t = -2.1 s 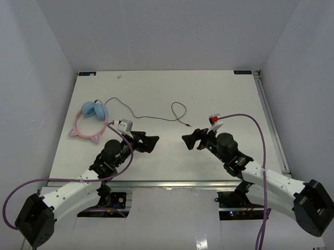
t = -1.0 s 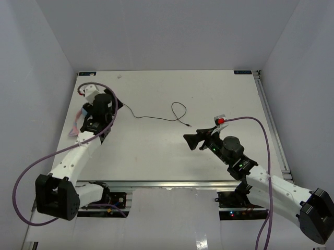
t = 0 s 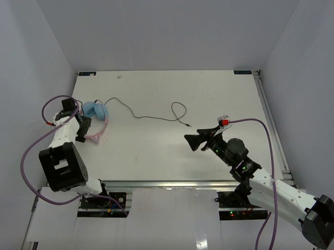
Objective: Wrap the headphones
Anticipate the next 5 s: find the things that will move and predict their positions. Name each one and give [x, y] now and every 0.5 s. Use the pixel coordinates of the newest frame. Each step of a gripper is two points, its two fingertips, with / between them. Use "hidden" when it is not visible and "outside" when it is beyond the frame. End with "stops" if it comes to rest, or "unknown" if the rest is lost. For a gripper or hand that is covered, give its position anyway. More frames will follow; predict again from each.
pink and blue cat-ear headphones: [90, 121] [90, 121] [90, 121] [90, 119] [112, 117] [149, 114] [152, 109] [154, 111] [155, 115] [157, 116] [157, 120]
thin black headphone cable: [146, 113] [146, 113] [146, 113] [145, 112] [158, 113] [184, 116] [188, 117] [188, 120] [186, 123] [183, 124] [179, 125]
robot's left gripper: [84, 139]/[88, 127] [78, 141]/[82, 129] [81, 143]/[85, 131] [82, 140]/[84, 134] [97, 128]/[97, 128] [129, 124]/[129, 124] [133, 102]/[133, 102] [136, 109]/[136, 109] [139, 111]/[139, 111] [143, 113]/[143, 113] [143, 112]/[143, 112]
robot's right gripper: [185, 135]/[197, 130] [186, 135]/[198, 130] [186, 135]/[199, 130] [187, 134]/[199, 129] [189, 133]/[201, 127] [191, 132]/[204, 127] [187, 132]/[201, 123] [181, 137]/[192, 121] [173, 136]/[181, 118] [168, 131]/[171, 123] [169, 126]/[169, 126]

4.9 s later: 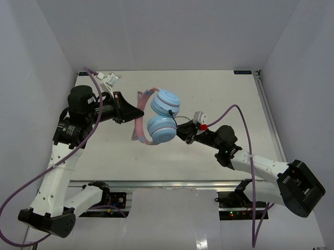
pink and blue cat-ear headphones: [157, 117] [155, 135] [157, 149] [167, 151] [168, 144] [166, 141] [155, 129] [156, 120] [164, 111] [163, 109] [160, 107]
thin black headphone cable: [181, 123] [173, 133] [177, 131] [174, 127] [177, 121] [179, 120] [183, 128] [175, 134] [175, 131] [172, 130] [169, 130]
robot's left gripper: [143, 112]/[143, 112] [145, 125]/[145, 125] [152, 142]/[152, 142] [161, 145]/[161, 145] [153, 137]/[154, 137] [145, 135]/[145, 135] [133, 124]/[133, 124] [133, 116]/[133, 116] [140, 109]/[140, 109] [136, 109]/[137, 109] [132, 104]/[132, 104]
robot's right gripper: [168, 128]/[169, 127] [169, 122]/[169, 122] [161, 105]/[161, 105] [161, 97]/[161, 97] [172, 90]/[173, 90] [177, 96]/[177, 95] [169, 115]/[169, 115] [164, 140]/[164, 140] [163, 145]/[163, 145] [162, 147]/[162, 147] [161, 148]/[161, 147]

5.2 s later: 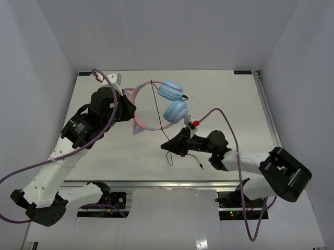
pink and blue cat-ear headphones: [159, 106] [158, 118] [165, 130] [168, 139] [169, 141] [169, 151] [169, 158] [167, 155] [166, 150] [167, 149] [170, 148]
thin black headphone cable: [168, 131] [169, 135] [171, 139] [172, 145] [173, 146] [169, 147] [167, 147] [170, 145] [174, 141] [175, 142] [175, 144]
robot's left gripper: [134, 107]/[134, 107] [134, 116]/[134, 116] [144, 124]/[144, 124] [147, 132]/[148, 132] [147, 137]/[148, 137] [151, 150]/[151, 150] [152, 151]/[152, 151] [150, 154]/[150, 154] [146, 143]/[146, 143] [147, 140]/[147, 140] [150, 140]/[151, 140]
robot's right gripper: [161, 146]/[161, 145] [162, 139]/[162, 138] [162, 134]/[163, 133] [165, 129]/[165, 129] [167, 127]/[167, 127] [170, 118]/[171, 117] [170, 116]/[170, 116] [182, 115]/[182, 115] [184, 112]/[184, 112] [184, 117]/[184, 117] [178, 118]/[178, 118]

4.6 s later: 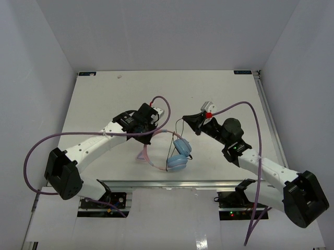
pink and blue cat-ear headphones: [168, 150] [170, 148] [174, 136] [172, 127] [172, 121] [173, 114] [174, 110] [180, 112] [186, 114] [185, 112] [179, 128]
thin black headphone cable: [175, 143] [175, 144] [179, 130] [175, 129] [173, 127] [172, 123] [173, 120] [174, 125] [175, 131] [175, 128] [170, 133]
robot's left gripper: [148, 141]/[148, 141] [152, 139]/[152, 139] [156, 127]/[156, 127] [151, 120]/[151, 120] [149, 115]/[149, 115] [147, 112]/[147, 112] [150, 105]/[151, 105] [158, 108]/[158, 108] [164, 111]/[164, 111] [163, 108]/[163, 108] [161, 122]/[161, 122]
robot's right gripper: [183, 116]/[183, 116] [176, 122]/[176, 122] [176, 136]/[176, 133] [173, 148]/[173, 139] [183, 141]/[186, 131] [181, 150]/[184, 137] [180, 154]/[184, 140] [179, 155]/[185, 136] [171, 149]/[177, 129] [164, 143]/[165, 137] [173, 127]/[173, 127]

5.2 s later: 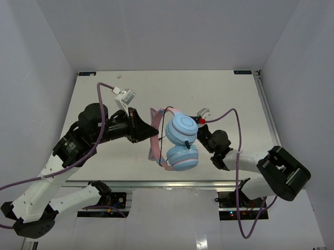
pink and blue cat-ear headphones: [175, 140] [175, 156] [176, 149] [171, 136] [172, 119] [171, 108] [169, 106] [174, 117] [177, 129] [177, 143] [177, 146]
thin black headphone cable: [166, 138] [176, 142] [177, 140] [176, 128] [174, 121] [171, 116] [167, 112] [170, 120] [173, 131] [173, 143] [174, 146]
robot's left gripper: [158, 131]/[158, 131] [159, 147]/[159, 147] [158, 141]/[158, 141] [150, 131]/[150, 131] [144, 122]/[144, 122] [147, 106]/[148, 106] [147, 105]/[147, 105] [151, 114]/[151, 114] [159, 128]/[159, 129] [158, 133]/[158, 134] [159, 137]/[159, 137]
robot's right gripper: [180, 114]/[180, 114] [185, 85]/[185, 84] [187, 87]/[188, 87] [183, 91]/[183, 91] [177, 120]/[178, 120] [166, 145]/[166, 145] [168, 141]/[169, 140] [174, 135]/[174, 135] [177, 123]/[179, 121] [181, 122]/[181, 121] [183, 133]/[184, 132]

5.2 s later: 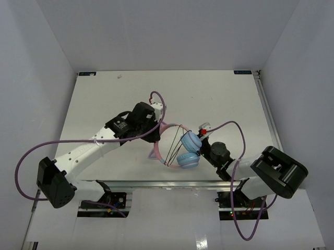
pink and blue cat-ear headphones: [177, 146] [176, 153] [174, 155] [172, 157] [170, 160] stops
thin black headphone cable: [175, 147] [174, 152] [172, 154] [171, 157] [168, 159] [167, 160] [167, 160] [167, 160] [167, 160] [168, 159] [169, 158]
robot's left gripper: [159, 138]/[159, 138] [160, 141]/[160, 141] [159, 146]/[159, 146] [158, 145]/[158, 145] [156, 147]/[156, 147] [150, 143]/[158, 150] [150, 129]/[162, 138] [169, 140]/[179, 151] [176, 154]/[186, 167] [173, 166]/[182, 179] [173, 165]/[181, 179]
robot's right gripper: [184, 137]/[185, 136] [187, 147]/[188, 146] [185, 146]/[185, 145] [186, 147]/[188, 146] [189, 145]/[196, 142] [196, 140]/[207, 138] [191, 112]/[206, 110] [195, 125]/[211, 117] [208, 125]/[225, 119] stops

